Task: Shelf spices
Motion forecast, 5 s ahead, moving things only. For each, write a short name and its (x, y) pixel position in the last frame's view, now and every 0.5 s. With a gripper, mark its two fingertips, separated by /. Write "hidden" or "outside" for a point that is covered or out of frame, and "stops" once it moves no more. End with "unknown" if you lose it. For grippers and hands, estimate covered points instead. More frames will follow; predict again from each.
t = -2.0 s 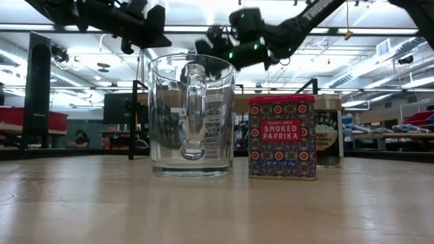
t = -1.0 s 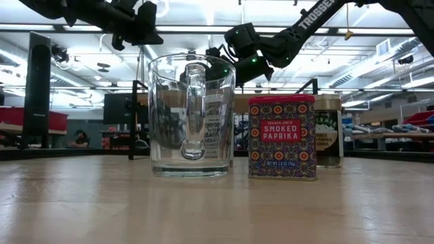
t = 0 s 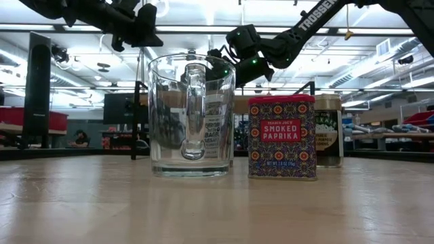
robot's left gripper: (163, 44)/(163, 44) (163, 45)/(163, 45) (163, 45)/(163, 45) (163, 46)/(163, 46) (165, 49)/(165, 49) (179, 50)/(179, 49) (187, 41)/(187, 36) (188, 34)/(189, 27) (177, 50)/(178, 45) (159, 52)/(163, 49) (137, 54)/(141, 48)
robot's right gripper: (192, 98)/(192, 98) (192, 97)/(192, 97) (193, 96)/(193, 96) (192, 95)/(192, 95) (191, 67)/(191, 67) (238, 30)/(238, 30) (265, 36)/(265, 37) (264, 34)/(262, 45) (243, 58)/(239, 71) (250, 50)/(240, 66) (278, 55)/(267, 78)

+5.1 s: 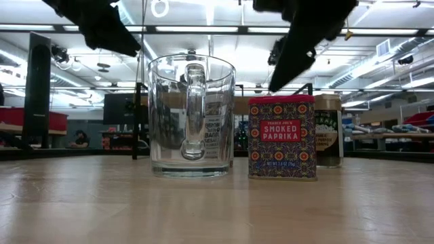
smoked paprika tin: (282, 138) (282, 138) (282, 125) (255, 64) (225, 28) (216, 66) (213, 77) (211, 80) (209, 83) stops
robot's left gripper: (137, 55)/(141, 49) (141, 45)/(144, 37) stops
robot's right gripper: (282, 68)/(271, 89) (289, 107)/(282, 121) (286, 122)/(281, 129) (275, 29)/(271, 47) (228, 36)/(230, 39) (222, 74)/(223, 74) (216, 79)/(218, 79) (214, 80)/(216, 81) (214, 73)/(216, 72) (207, 53)/(208, 53) (185, 70)/(185, 70)

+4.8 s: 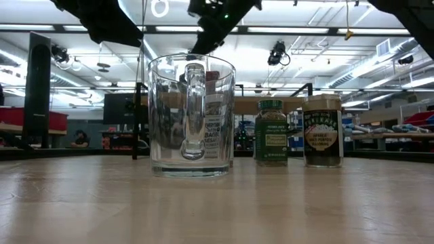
robot's left gripper: (141, 45)/(143, 37) (141, 45)/(143, 37) (141, 45)/(143, 37) (141, 45)/(144, 37) (140, 46)/(143, 39) (148, 45)/(149, 37) (174, 45)/(175, 38) (174, 45)/(175, 37) (173, 47)/(173, 40) stops
robot's right gripper: (189, 59)/(189, 59) (181, 83)/(181, 83) (184, 78)/(184, 78) (185, 77)/(185, 77) (216, 23)/(216, 23) (261, 28)/(261, 28) (254, 57)/(254, 57) (229, 74)/(228, 82) (227, 83)/(227, 92) (223, 98)/(223, 106) (218, 110)/(218, 117)

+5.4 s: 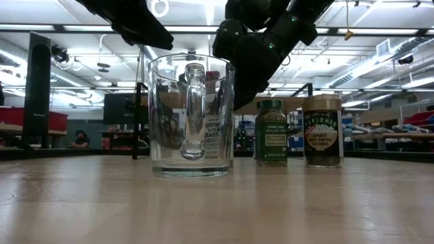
white-label bagel seasoning jar: (216, 131) (215, 99) (224, 63) (238, 70) (245, 81) (241, 83) (237, 82) (234, 82) stops
robot's left gripper: (172, 48)/(173, 41) (171, 49)/(172, 43) (168, 45)/(171, 40) (147, 28)/(149, 20) (147, 29)/(149, 21) (148, 27)/(151, 18) (148, 27)/(151, 19) (148, 27)/(151, 19) (146, 30)/(149, 23) stops
robot's right gripper: (215, 114)/(215, 118) (209, 90)/(209, 92) (220, 48)/(223, 48) (237, 64)/(240, 66) (242, 73)/(243, 77) (238, 76)/(238, 79) (233, 72)/(233, 76) (233, 75)/(234, 78) (237, 64)/(239, 66) (269, 36)/(267, 46) (276, 76)/(269, 84)

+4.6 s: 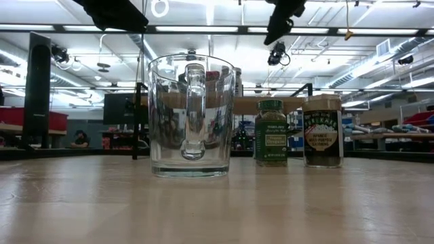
green oregano jar: (271, 134) (271, 134) (269, 133) (266, 133) (262, 126) (258, 93) (254, 59) (253, 74) (253, 80) stops
robot's right gripper: (268, 32)/(266, 44) (281, 90)/(274, 95) (272, 102)/(266, 109) (260, 113)/(256, 120) (258, 125)/(255, 128) (248, 62)/(244, 67) (249, 51)/(249, 54) (247, 72)/(248, 75) (248, 77)/(249, 80) stops

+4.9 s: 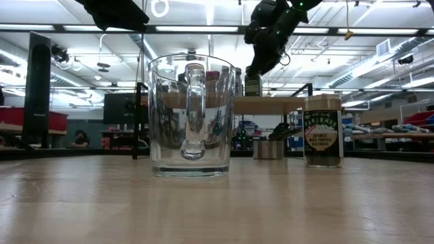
furikake seasoning jar: (323, 131) (323, 131) (323, 131) (323, 131) (323, 131) (323, 131) (324, 130) (325, 129) (309, 81) (289, 52) (281, 68)
robot's right gripper: (248, 76)/(250, 81) (244, 67)/(246, 70) (261, 43)/(262, 46) (298, 28)/(294, 40) (338, 58)/(326, 73) (322, 73)/(316, 85) (326, 108)/(319, 113) (326, 118)/(319, 121) (319, 77)/(312, 88) (287, 23)/(287, 31) (281, 64)/(284, 67)

